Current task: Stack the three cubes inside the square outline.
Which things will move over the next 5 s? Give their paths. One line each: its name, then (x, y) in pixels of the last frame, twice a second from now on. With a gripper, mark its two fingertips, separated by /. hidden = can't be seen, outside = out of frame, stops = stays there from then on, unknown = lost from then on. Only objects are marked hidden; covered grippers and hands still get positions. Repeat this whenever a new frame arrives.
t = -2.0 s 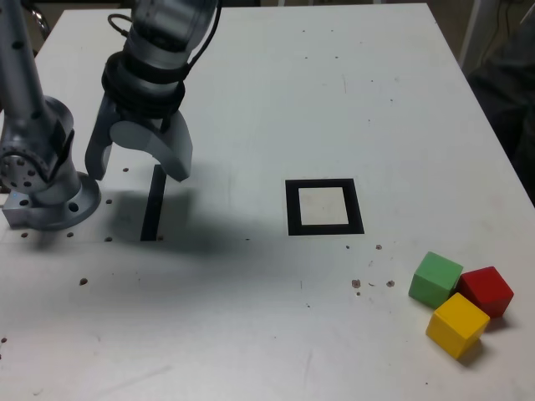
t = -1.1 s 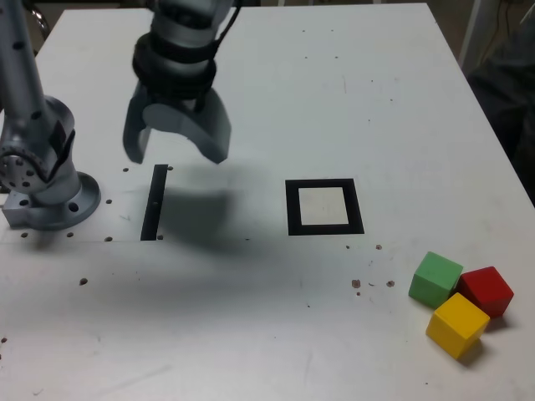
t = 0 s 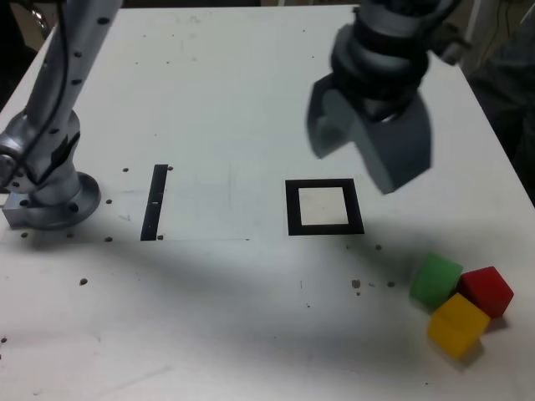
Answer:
red cube: (485, 292) (485, 292) (485, 292) (485, 292) (485, 294) (485, 296) (482, 295) (472, 280) (447, 250) (360, 144) (311, 160)
yellow cube: (457, 326) (457, 326) (457, 326) (457, 326) (457, 326) (456, 327) (448, 324) (444, 323) (438, 324) stops
green cube: (436, 280) (436, 280) (436, 280) (436, 280) (425, 290) (422, 296) (415, 294) (408, 290) stops
gripper: (393, 211)/(337, 152) (508, 261)/(453, 189) outside/(491, 219) (533, 351)/(489, 266) (525, 360)/(484, 281) (522, 347)/(484, 274) (500, 325)/(479, 282) (486, 297)/(478, 283) (453, 259)/(445, 246) (366, 147)/(354, 140) (307, 166)/(294, 164)

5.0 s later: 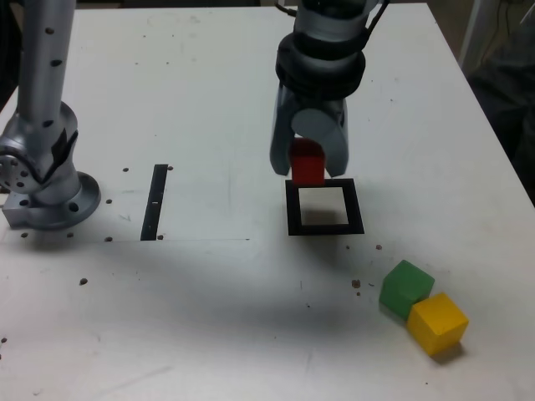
red cube: (308, 162) (312, 177) (316, 191) (314, 199) stops
gripper: (308, 167)/(295, 165) (308, 183)/(293, 181) (320, 197)/(302, 195) (356, 210)/(297, 200) (359, 207)/(289, 193) (381, 209)/(297, 194) (445, 257)/(346, 252) (448, 311)/(359, 315) (488, 333)/(405, 343) (453, 337)/(412, 344) (438, 335)/(417, 338)

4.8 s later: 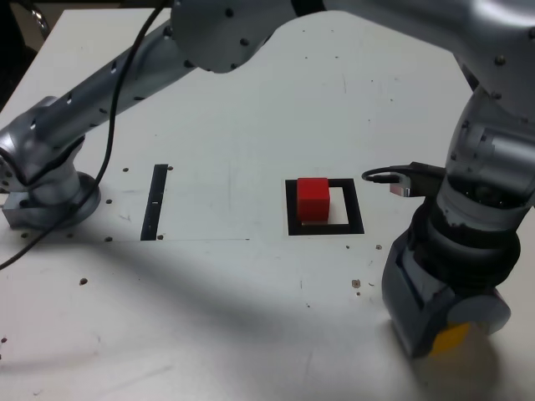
yellow cube: (441, 323) (430, 327) (421, 329) (421, 329) (421, 329) (421, 329) (422, 329) (425, 329) (432, 331) (421, 300) (380, 231)
gripper: (441, 334)/(416, 338) (432, 330)/(412, 333) (386, 298)/(373, 298) (448, 250)/(355, 257) (488, 292)/(389, 300) (495, 330)/(401, 336) (480, 342)/(397, 347) (448, 345)/(401, 348) (424, 346)/(410, 347) (421, 336)/(408, 336) (368, 241)/(357, 241)

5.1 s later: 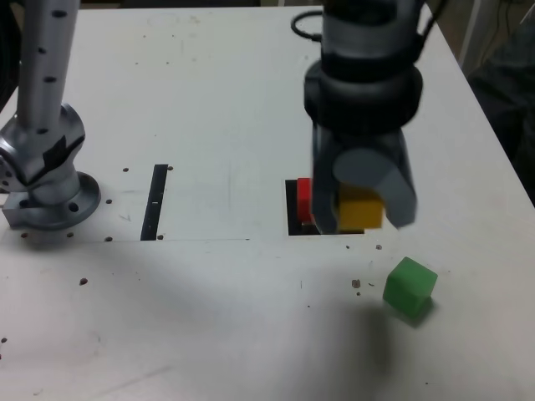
yellow cube: (359, 203) (307, 170) (309, 171) (317, 172) (318, 172) (315, 175) stops
gripper: (354, 219)/(343, 218) (301, 185)/(292, 184) (304, 187)/(295, 186) (315, 187)/(307, 186) (314, 186)/(305, 186) (331, 193)/(300, 191) (361, 194)/(294, 191) (356, 187)/(282, 184) (403, 191)/(316, 182) (451, 260)/(365, 227) (450, 300)/(372, 246)

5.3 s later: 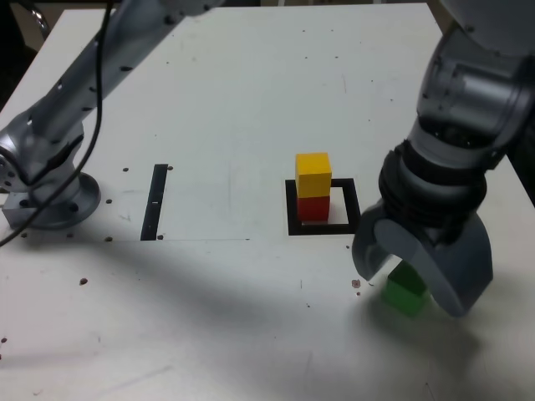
green cube: (410, 287) (409, 287) (403, 282) (390, 262) (368, 191) (341, 111) (305, 105) (308, 134) (307, 147) (309, 150) (312, 151)
gripper: (455, 324)/(382, 270) (415, 314)/(371, 277) (406, 295)/(381, 276) (391, 280)/(385, 275) (365, 196)/(358, 193) (341, 115)/(334, 113) (301, 115)/(294, 113) (309, 146)/(302, 146) (305, 159)/(293, 157) (368, 171)/(294, 158) (372, 156)/(292, 142)

